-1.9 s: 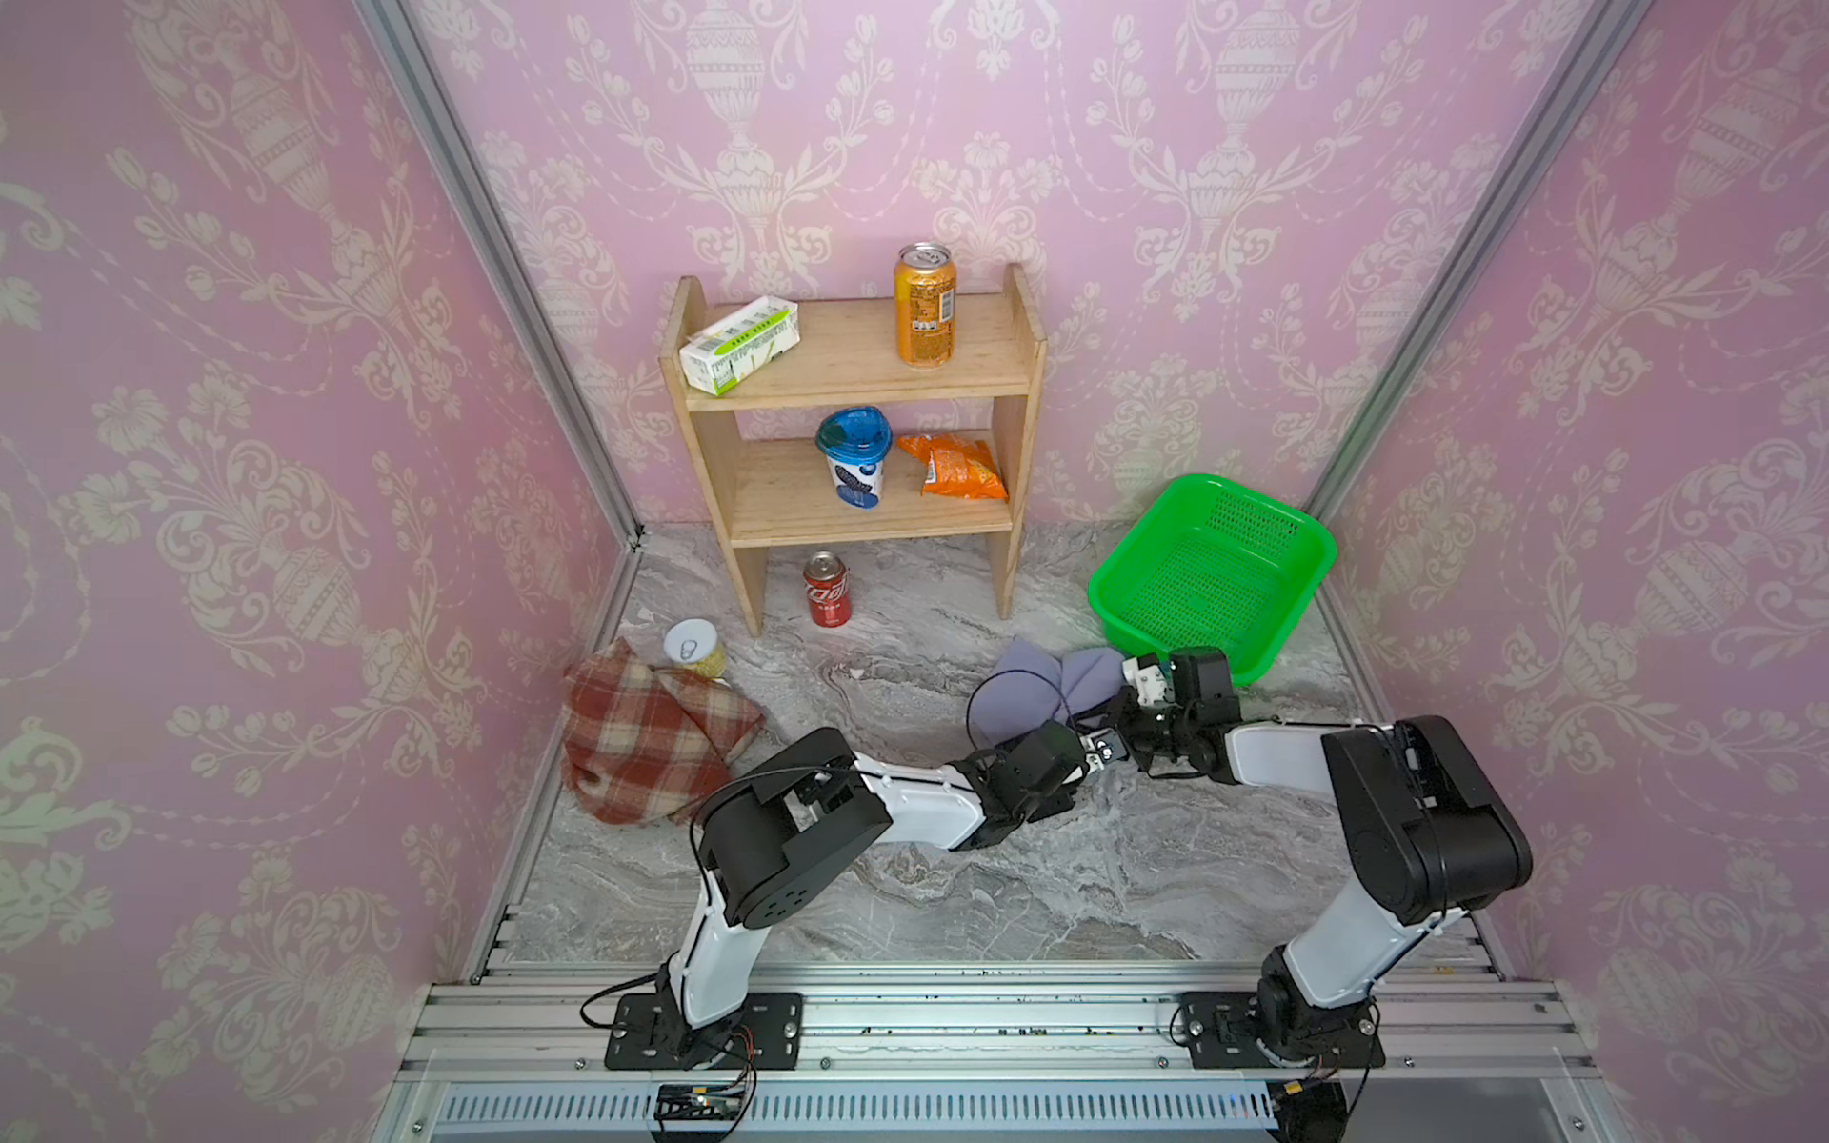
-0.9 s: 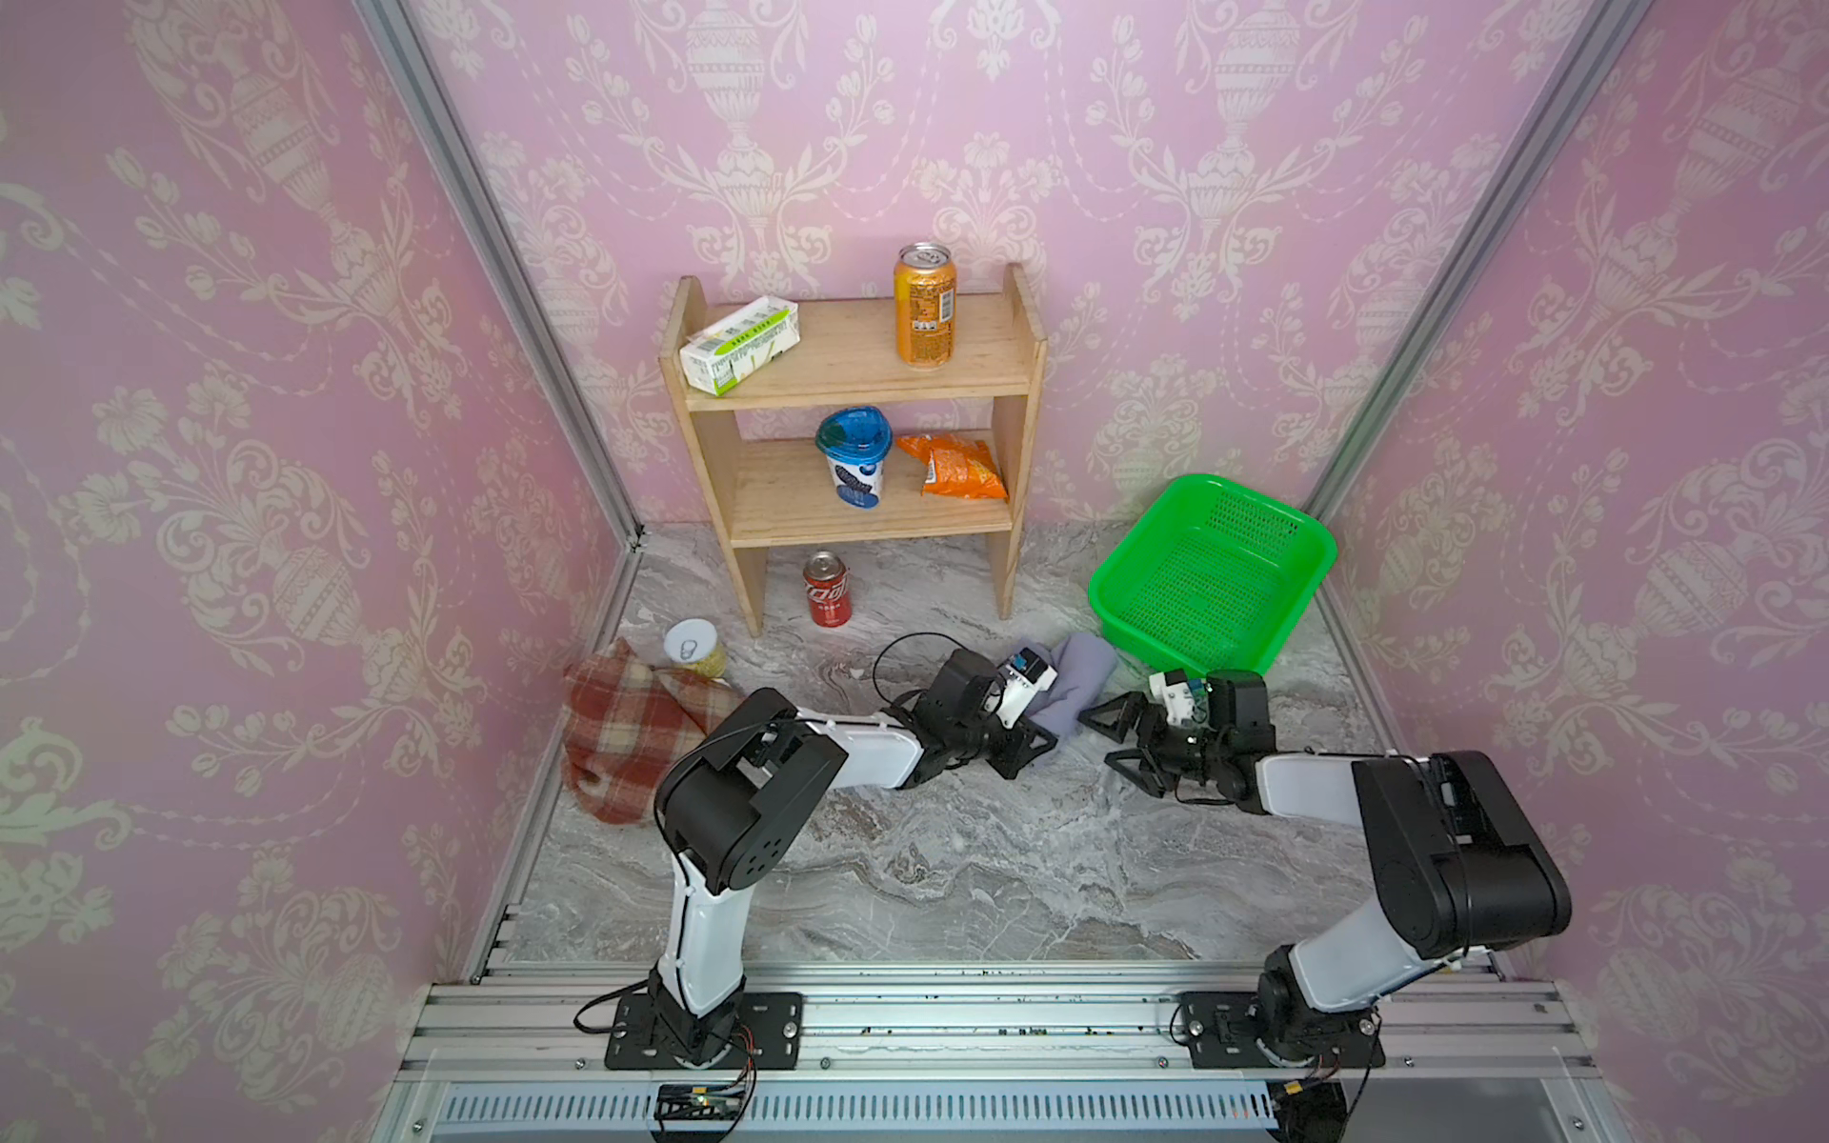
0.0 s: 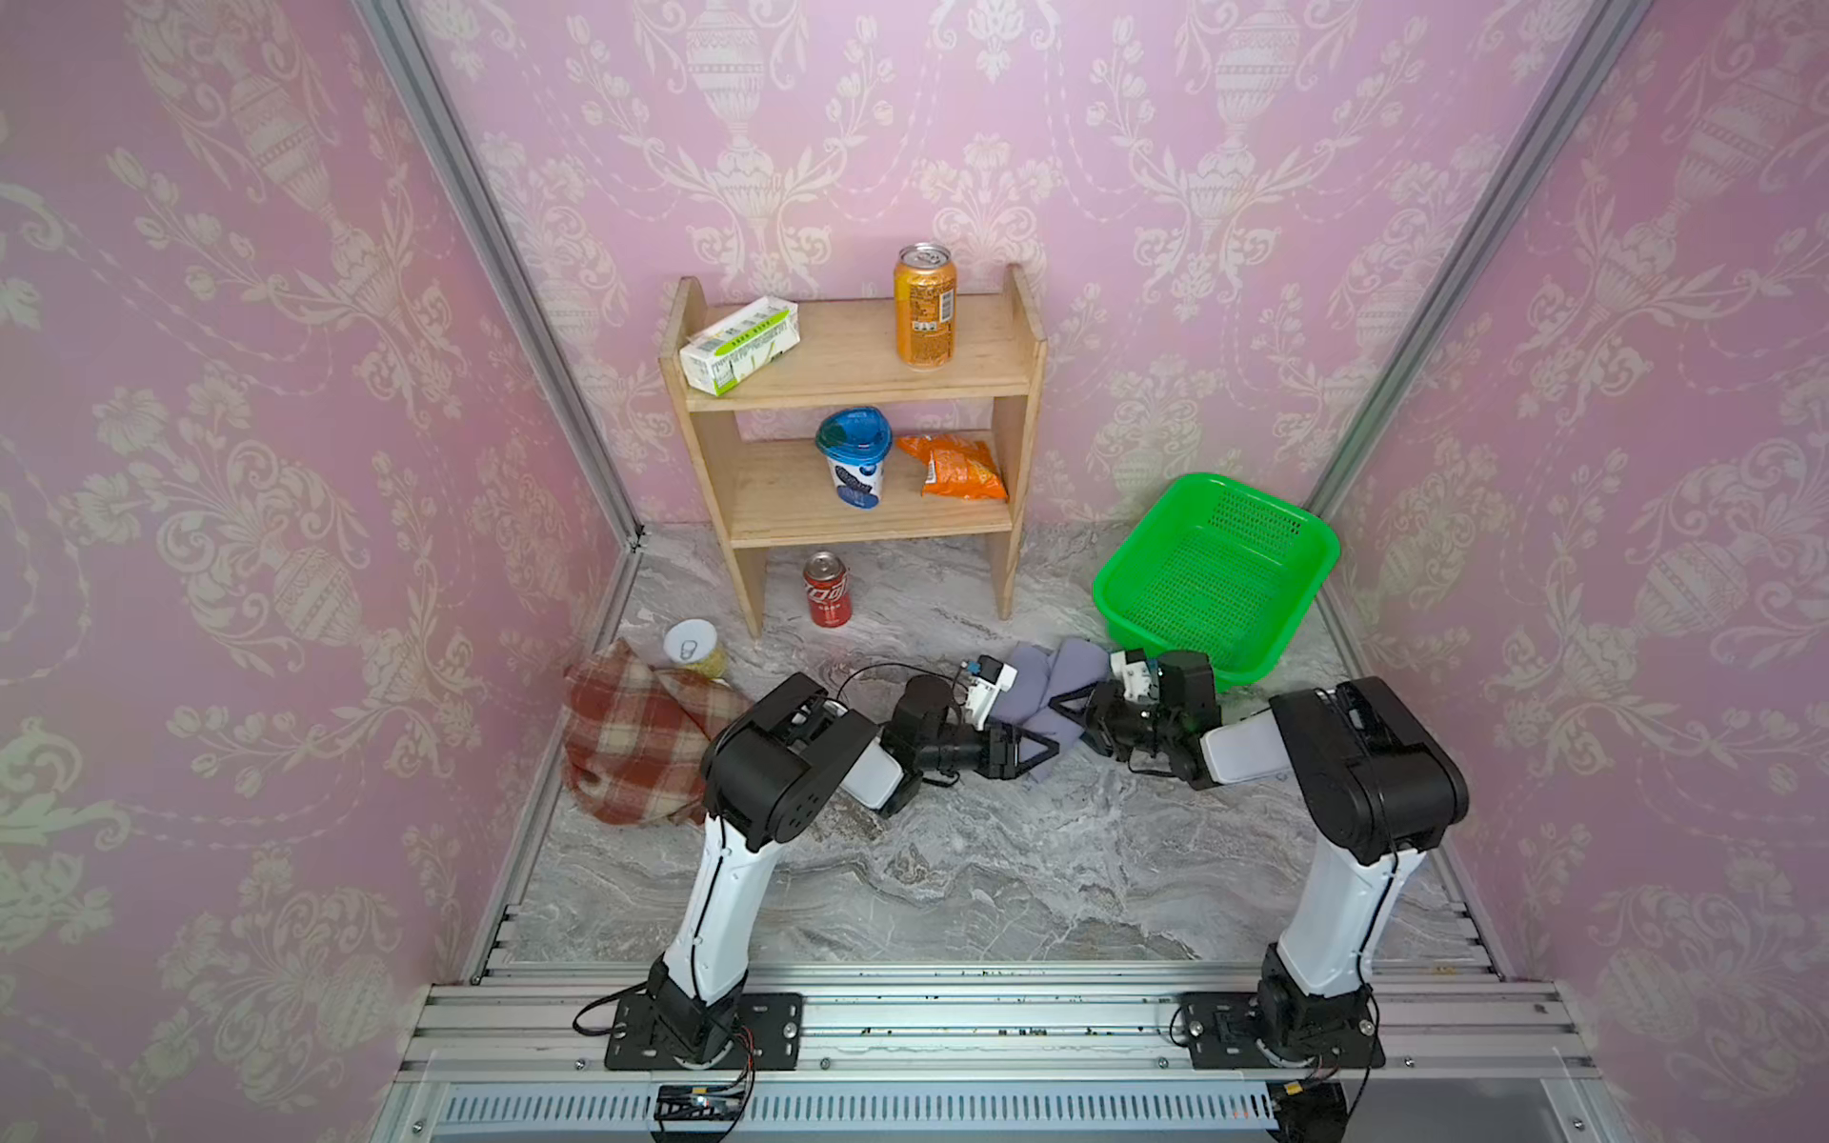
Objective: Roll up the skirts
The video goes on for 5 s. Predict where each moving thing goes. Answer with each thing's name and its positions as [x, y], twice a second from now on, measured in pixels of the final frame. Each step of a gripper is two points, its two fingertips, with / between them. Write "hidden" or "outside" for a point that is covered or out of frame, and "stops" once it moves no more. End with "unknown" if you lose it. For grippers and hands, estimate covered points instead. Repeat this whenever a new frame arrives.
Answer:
robot's left gripper: [1037, 741]/[1056, 748] [1024, 702]/[1071, 762] [1034, 736]/[1059, 803] [1037, 754]/[1041, 765] [1022, 746]/[1029, 755] [1027, 729]/[1034, 733] [1036, 730]/[1042, 732] [1031, 734]/[1053, 742] [1029, 716]/[1074, 782] [1050, 734]/[1073, 805] [1049, 743]/[1053, 753]
robot's right gripper: [1051, 702]/[1060, 718] [1055, 721]/[1058, 726] [1058, 723]/[1062, 728] [1053, 715]/[1076, 744] [1075, 703]/[1102, 745] [1057, 702]/[1083, 742] [1040, 681]/[1062, 720] [1038, 703]/[1041, 708] [1041, 706]/[1045, 714] [1043, 713]/[1048, 721] [1048, 717]/[1059, 735]

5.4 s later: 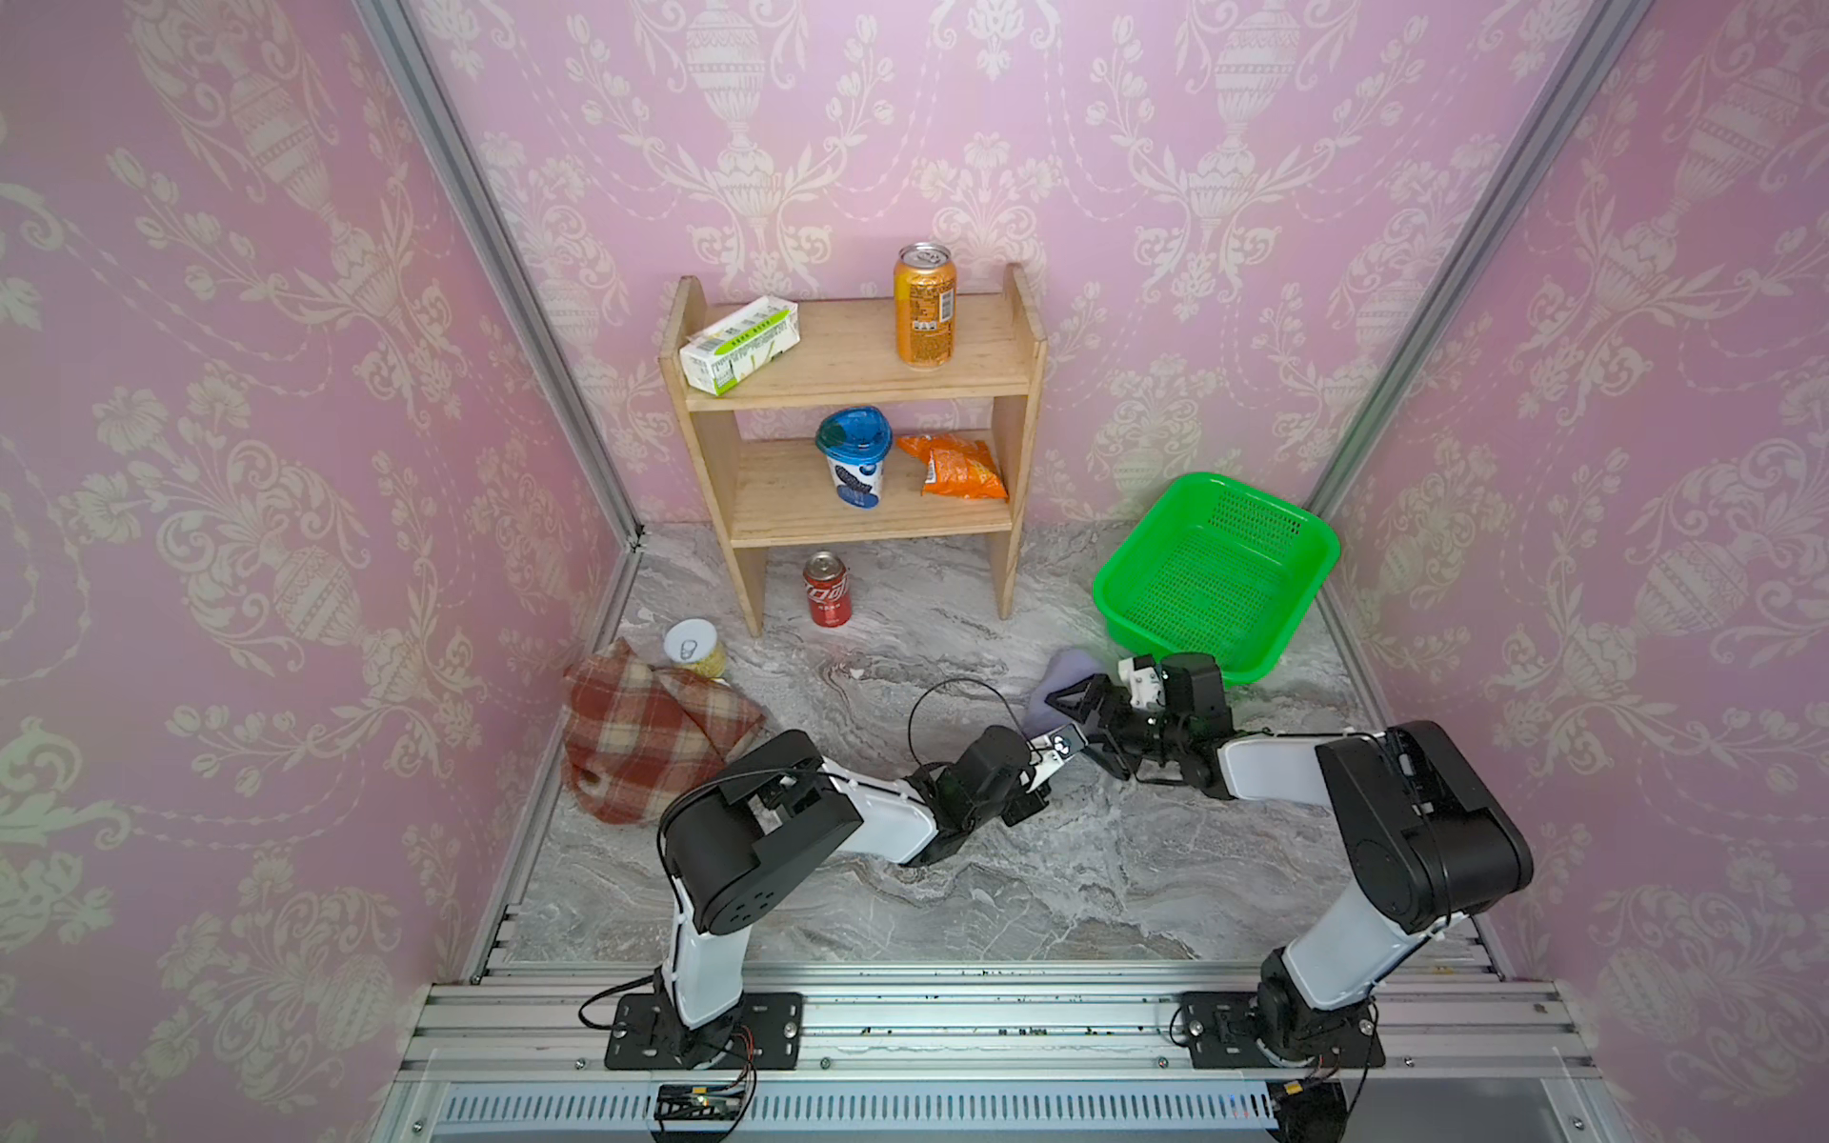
lavender skirt: [1066, 703] [1069, 724] [1069, 728] [1127, 556] [1186, 531] [1206, 610] [1194, 633] stops
robot's left gripper: [1039, 749]/[1045, 759] [1053, 753]/[1060, 763] [1042, 740]/[1082, 801] [1016, 731]/[1065, 796] [1015, 746]/[1068, 808] [990, 731]/[1048, 791] [976, 736]/[1035, 794] [964, 731]/[1023, 785] [959, 720]/[1020, 772] [883, 686]/[955, 716] [751, 708]/[793, 699]
robot's right gripper: [1048, 699]/[1075, 741] [1045, 695]/[1070, 730] [1053, 717]/[1060, 724] [1125, 491]/[1133, 496] [1162, 504]/[1174, 501] [1165, 599]/[1174, 592] [1157, 631]/[1165, 623] [1142, 642]/[1186, 607] [1144, 588]/[1194, 555] [1126, 551]/[1187, 526] [1021, 600]/[1060, 587]

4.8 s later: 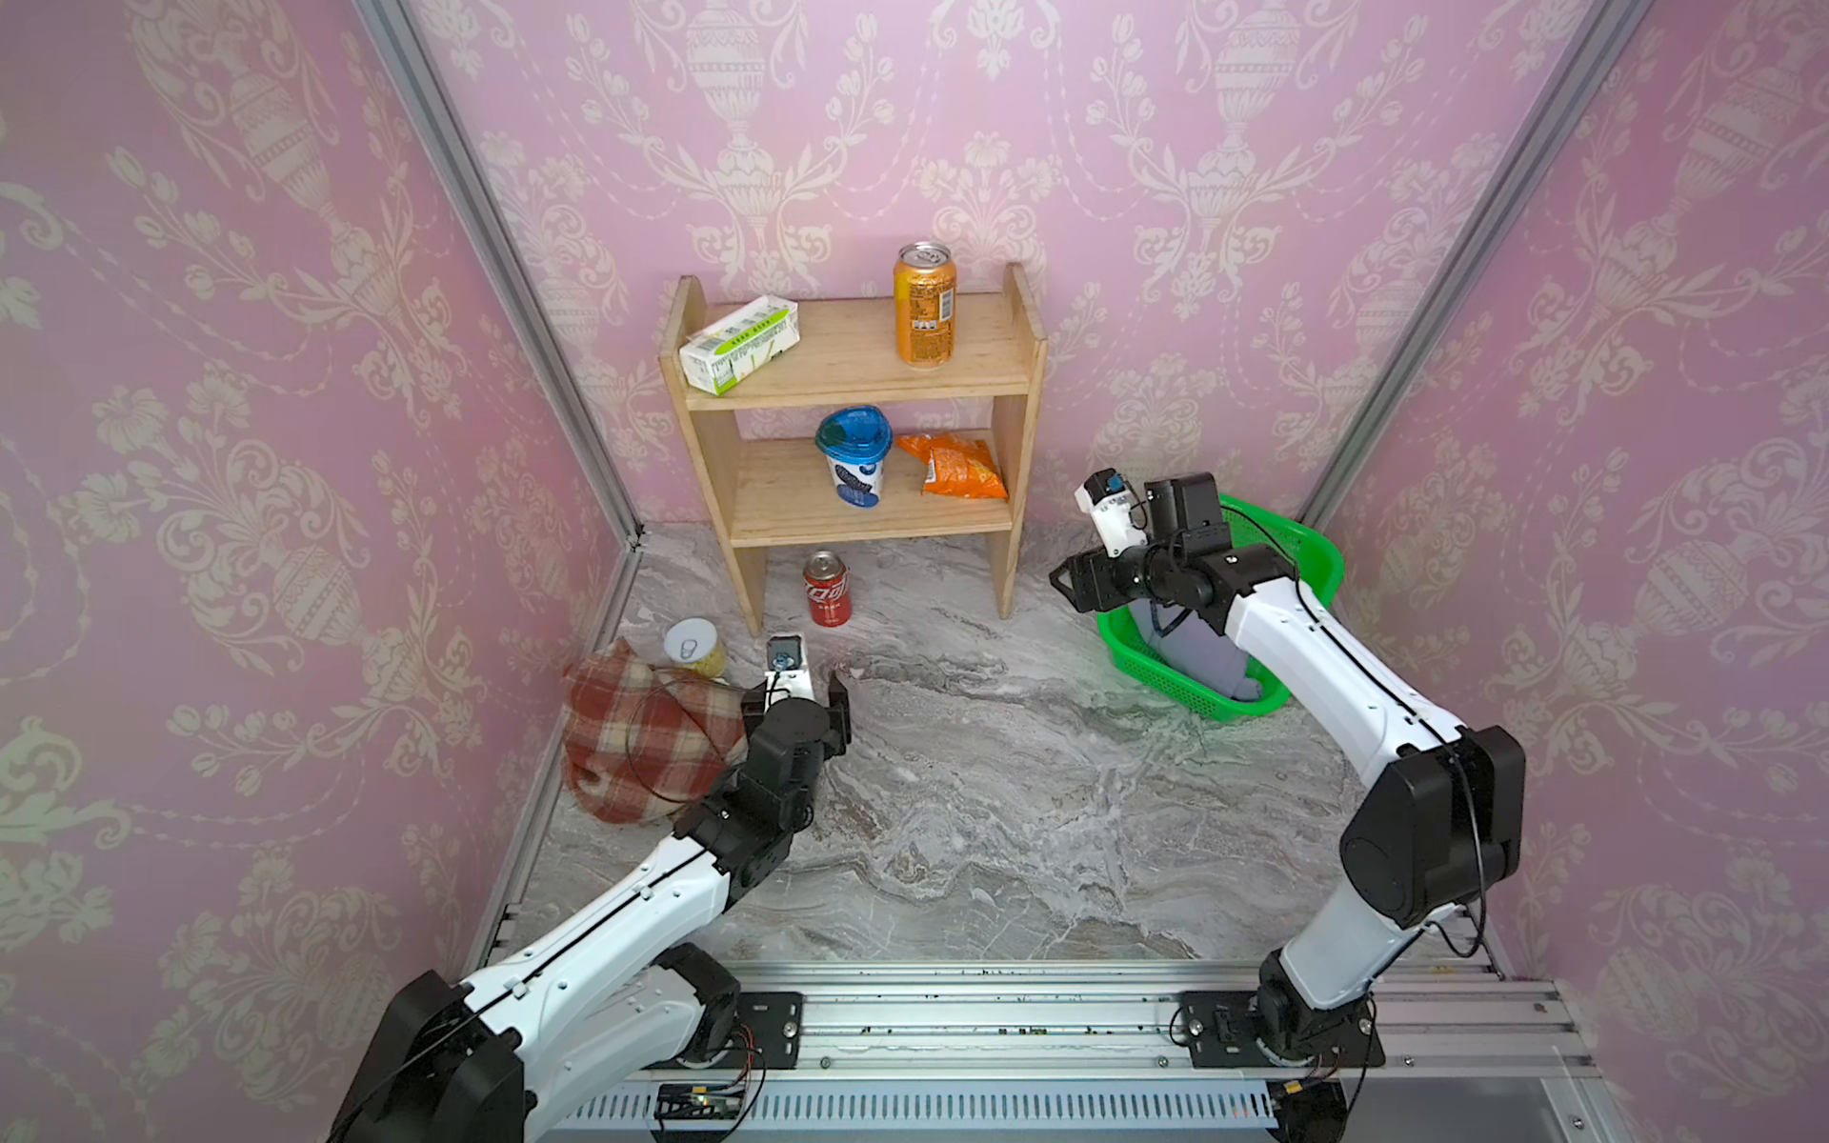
red plaid skirt: [652, 734] [652, 734] [652, 734] [652, 734] [663, 730] [728, 717] [850, 692] [898, 701] stops
robot's left gripper: [780, 679]/[835, 677] [726, 744]/[794, 729] [697, 798]/[763, 764] [706, 793]/[753, 761] [752, 734]/[754, 732] [784, 671]/[786, 669] [857, 594]/[860, 594] [940, 583]/[977, 579] [862, 649]/[909, 646] [773, 661]/[832, 654] [754, 674]/[819, 665]
robot's right gripper: [1054, 578]/[1096, 561] [963, 650]/[1002, 633] [957, 651]/[991, 638] [953, 656]/[986, 644] [955, 659]/[987, 646] [956, 667]/[996, 655] [1006, 658]/[1038, 661] [1033, 676]/[1054, 673] [996, 740]/[1020, 734] [823, 824]/[869, 820] [732, 835]/[788, 832]

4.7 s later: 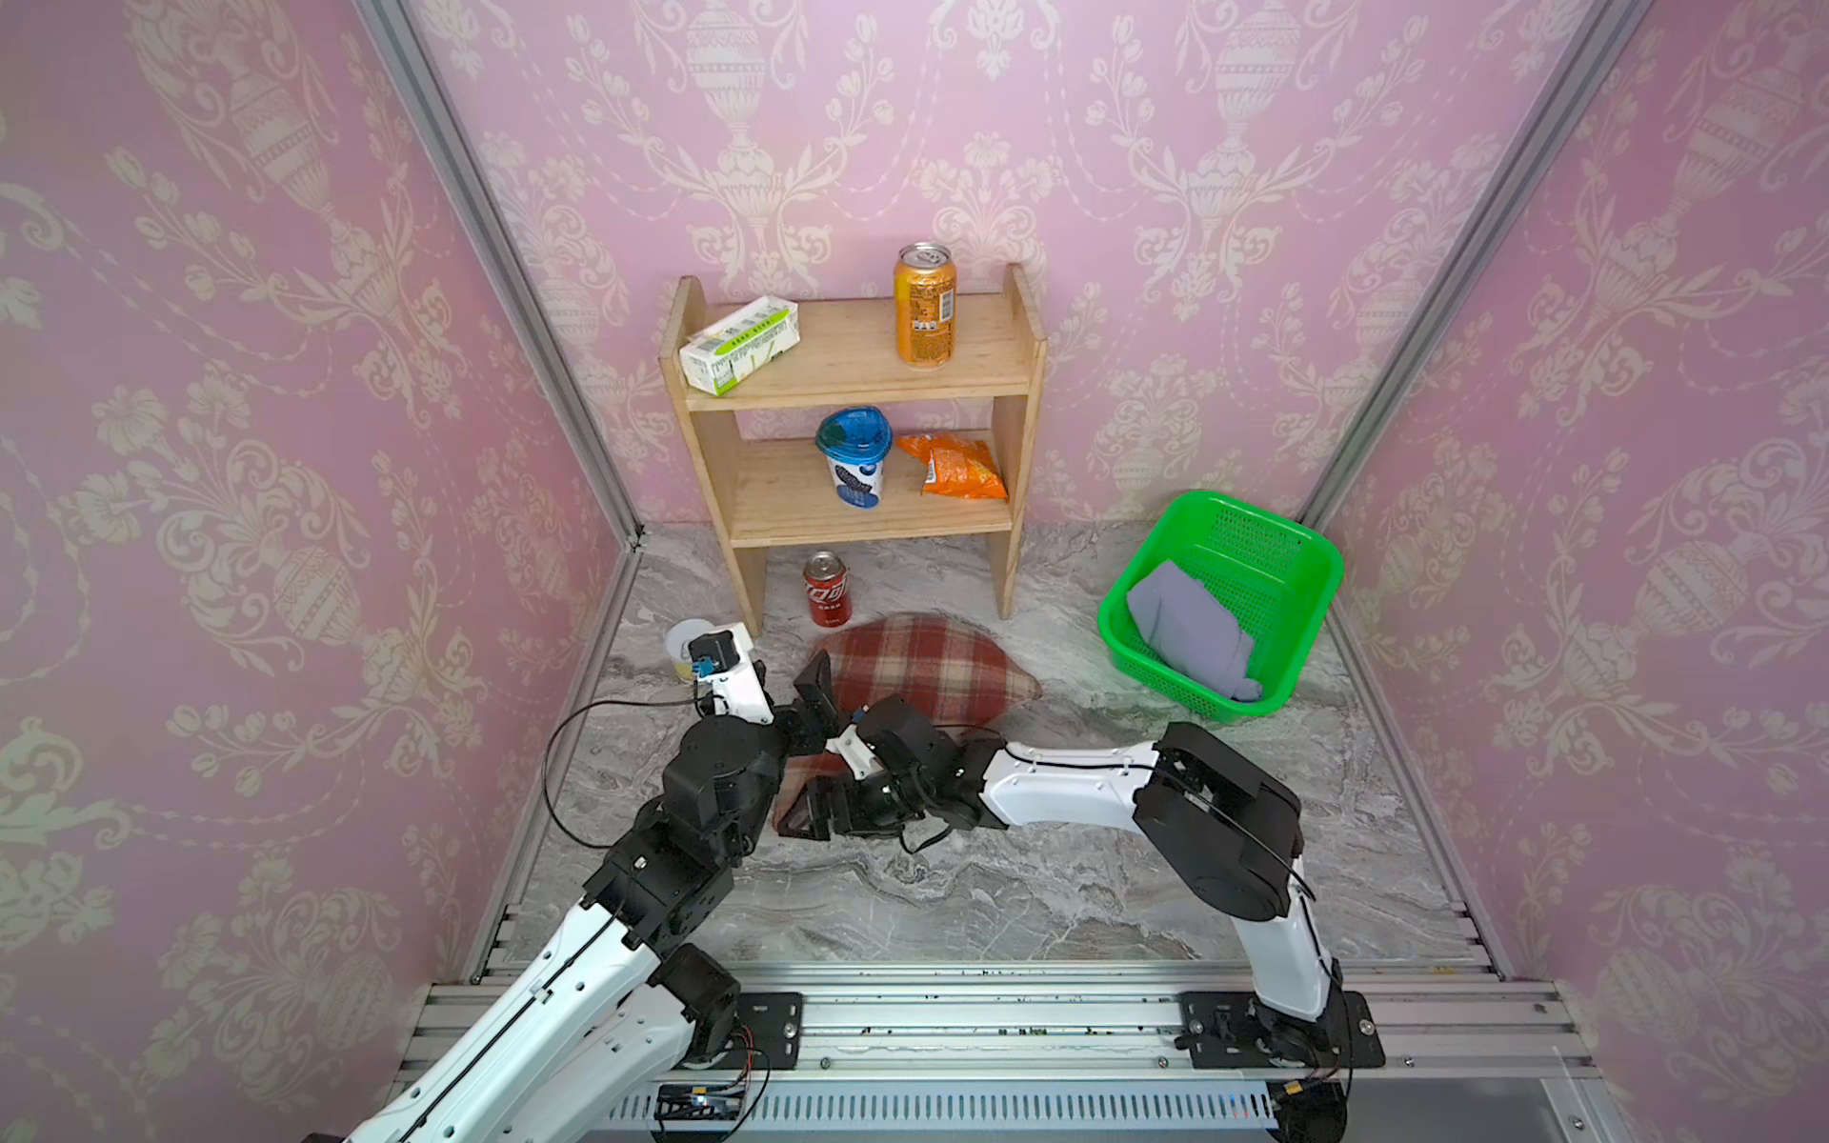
red plaid skirt: [900, 703] [900, 703] [900, 703] [909, 692] [969, 674] [1052, 667] [1030, 656] [1035, 651] [1039, 649] [1045, 654] [1071, 652]
robot's left gripper: [766, 665]/[827, 657] [746, 677]/[811, 668] [745, 691]/[811, 682] [737, 694]/[804, 685] [772, 694]/[843, 693] [872, 691]/[932, 713] [918, 718]/[971, 751] [932, 705]/[989, 739] [929, 699]/[980, 722] [962, 685]/[965, 687] [912, 624]/[916, 626]
robot's right gripper: [780, 829]/[833, 829] [744, 835]/[794, 834] [767, 821]/[801, 822] [829, 796]/[832, 796] [959, 623]/[962, 623] [1005, 495]/[1007, 496] [1020, 527]/[1022, 527] [1024, 527]/[1026, 528] [1031, 526]/[1033, 527] [1038, 535]/[1040, 535] [1147, 523]/[1149, 524]

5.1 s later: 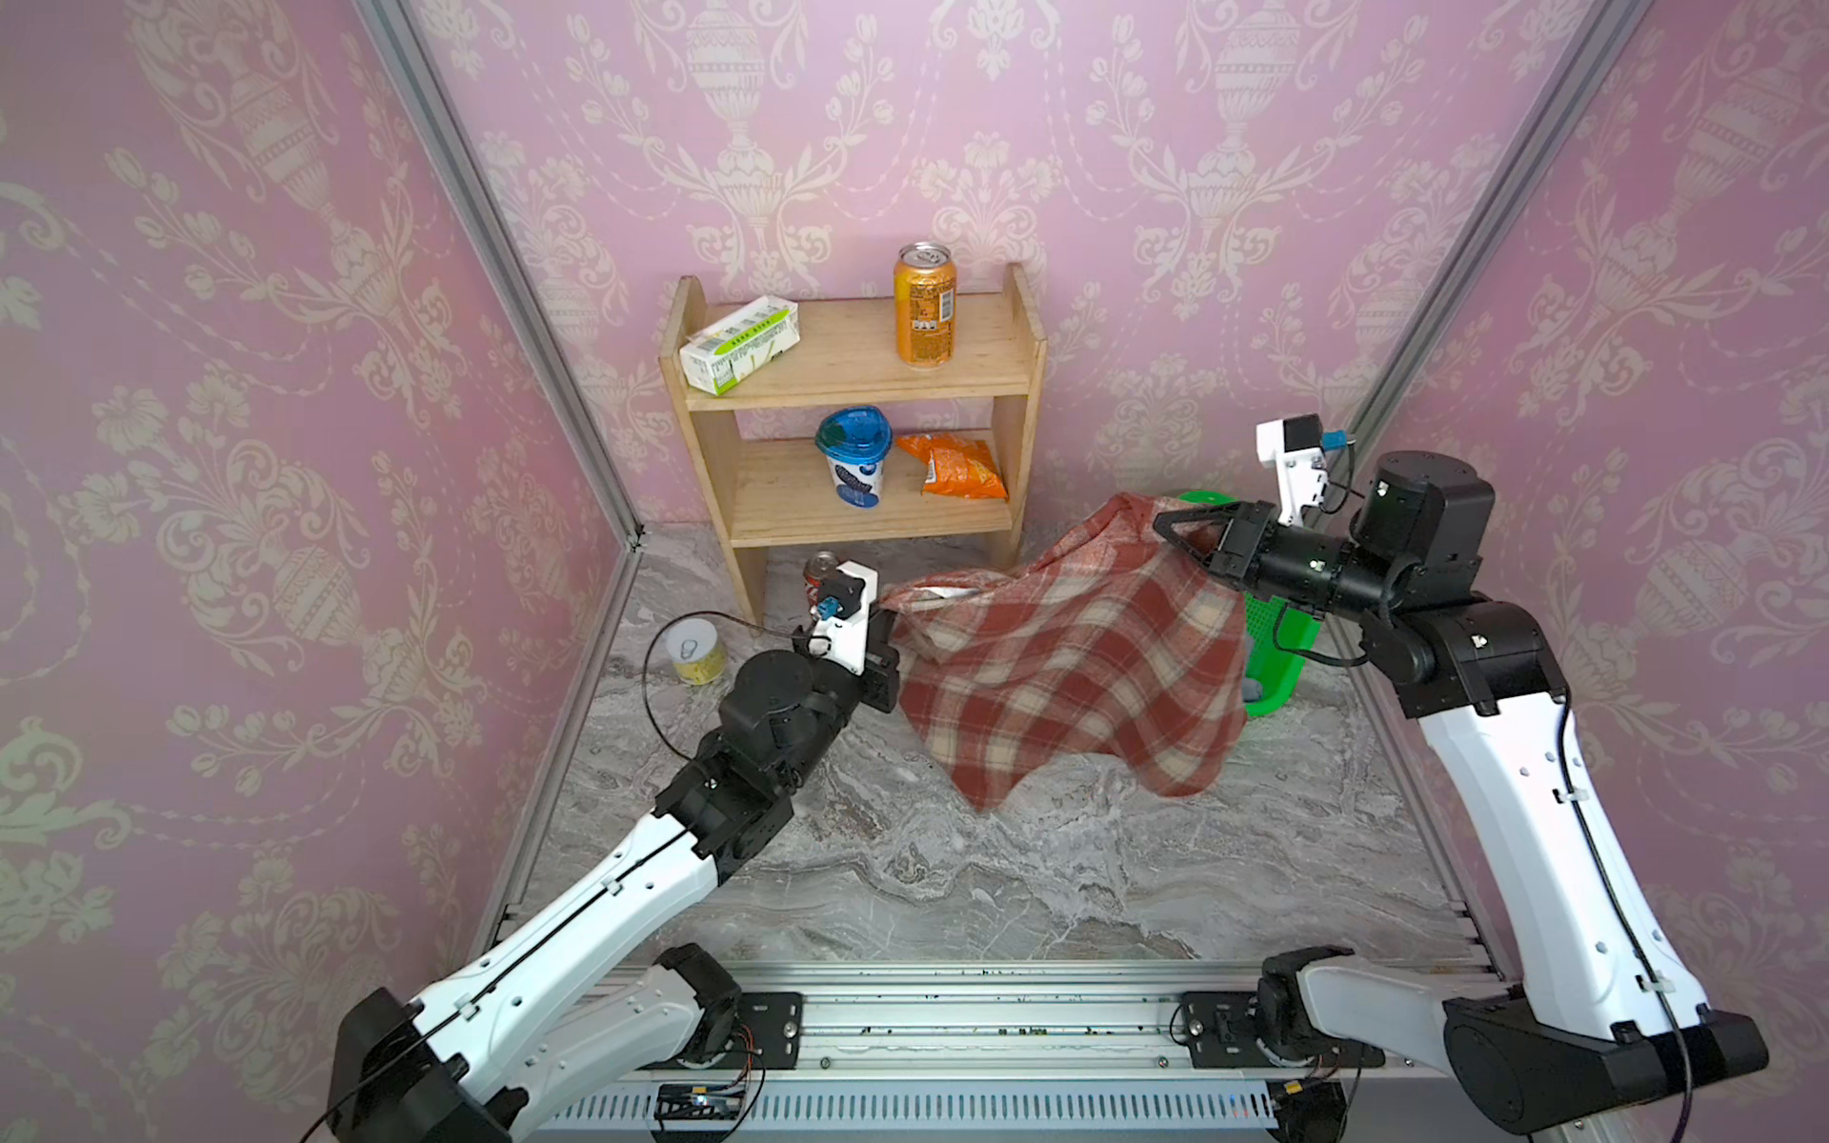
red plaid skirt: [1077, 652] [1035, 685] [992, 719] [957, 750] [955, 769] stops
robot's left gripper: [892, 602]/[896, 604] [871, 523]/[875, 525] [811, 545]/[816, 547] [771, 702]/[812, 703] [767, 703]/[808, 693] [768, 705]/[807, 687] [782, 700]/[819, 681] [795, 684]/[821, 672] [802, 675]/[804, 674] [786, 674]/[804, 663] [775, 662]/[802, 646]
robot's right gripper: [1157, 521]/[1158, 522] [1114, 488]/[1115, 490] [1104, 511]/[1104, 511] [1111, 748]/[1142, 758] [1079, 683]/[1115, 695] [1015, 727]/[1051, 720] [1083, 845]/[1125, 845] [1072, 850]/[1099, 857] [1093, 886]/[1095, 886] [1093, 913]/[1149, 927] [942, 817]/[993, 797]

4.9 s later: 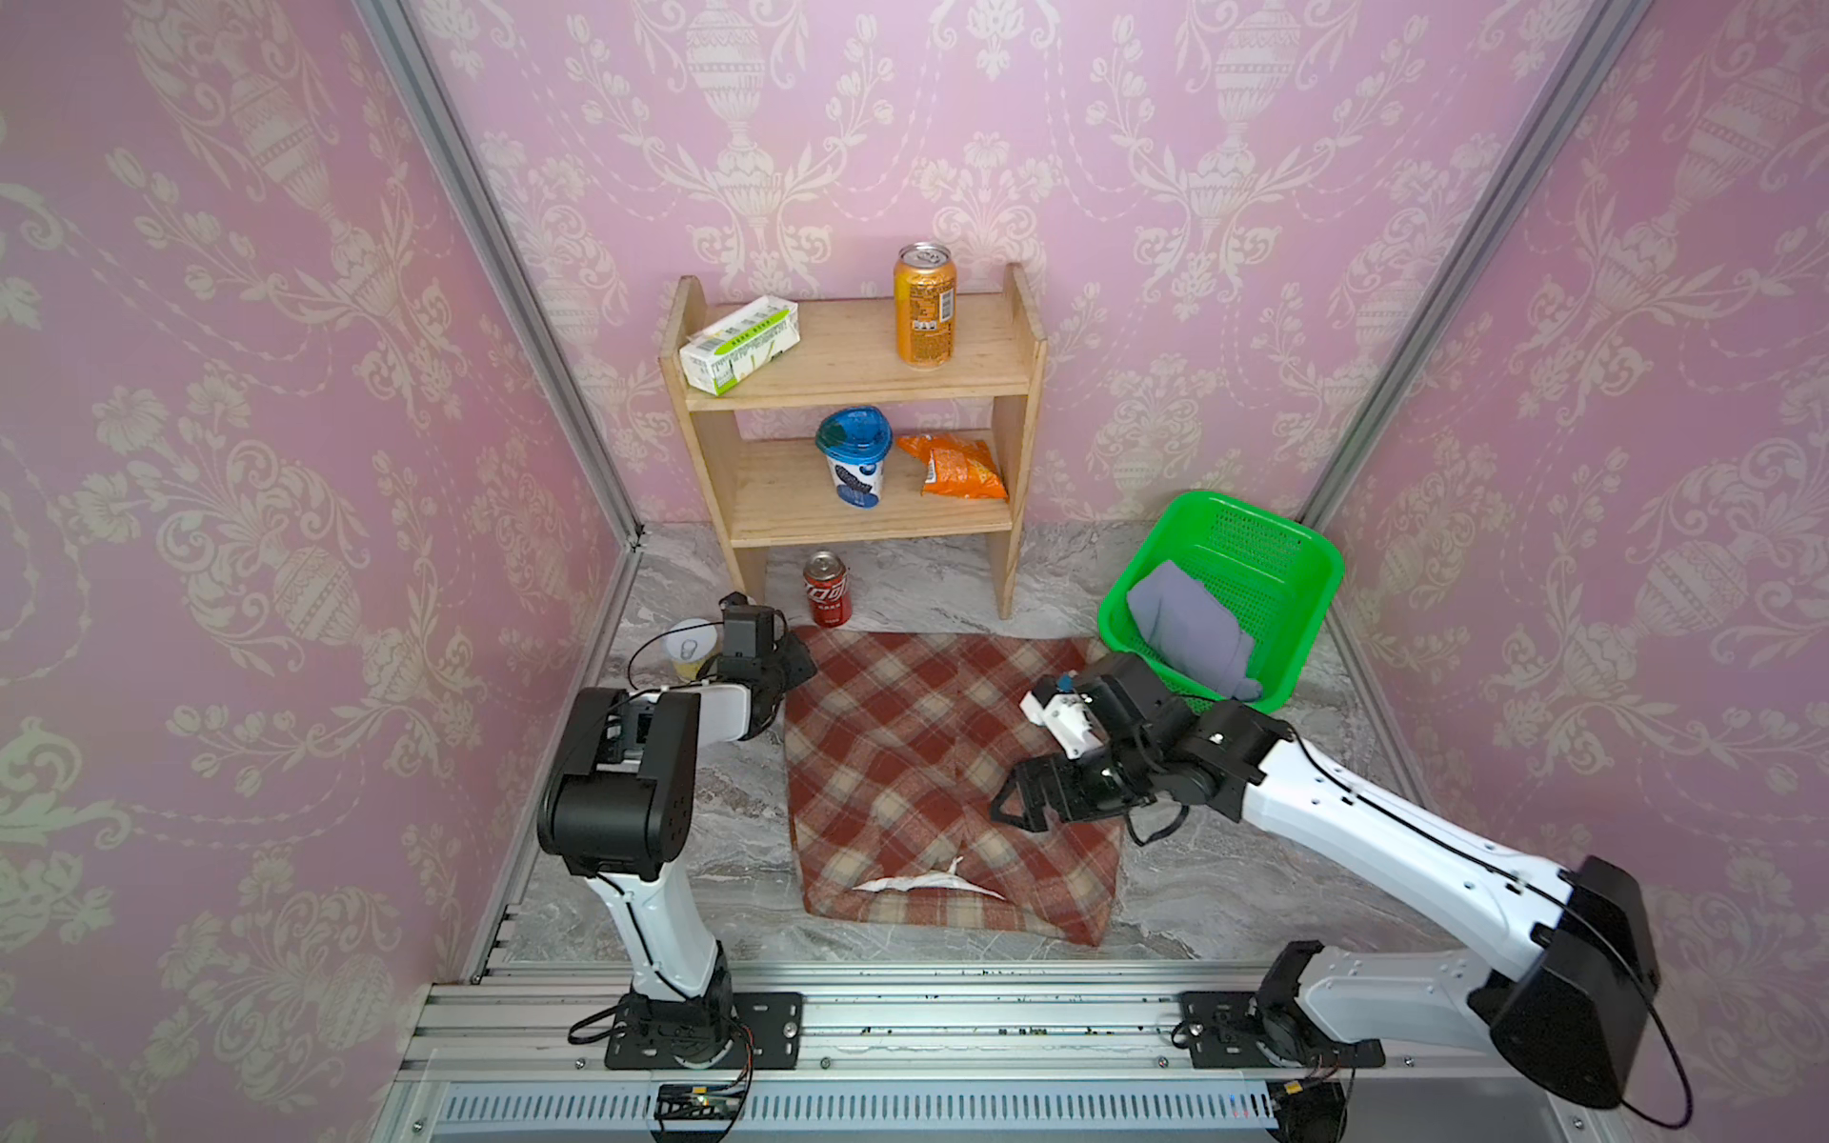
red plaid skirt: [957, 783] [957, 783] [957, 783] [957, 783] [957, 783] [929, 814] [909, 812] stops
robot's right gripper: [991, 814]/[1049, 804] [826, 883]/[873, 838] [788, 925]/[831, 868] [795, 916]/[833, 864] [805, 885]/[808, 882] [759, 888]/[784, 857] [889, 875]/[934, 825] [1036, 779]/[1094, 777] [1063, 761]/[1102, 772] [1074, 764]/[1108, 775] [1081, 741]/[1082, 741]

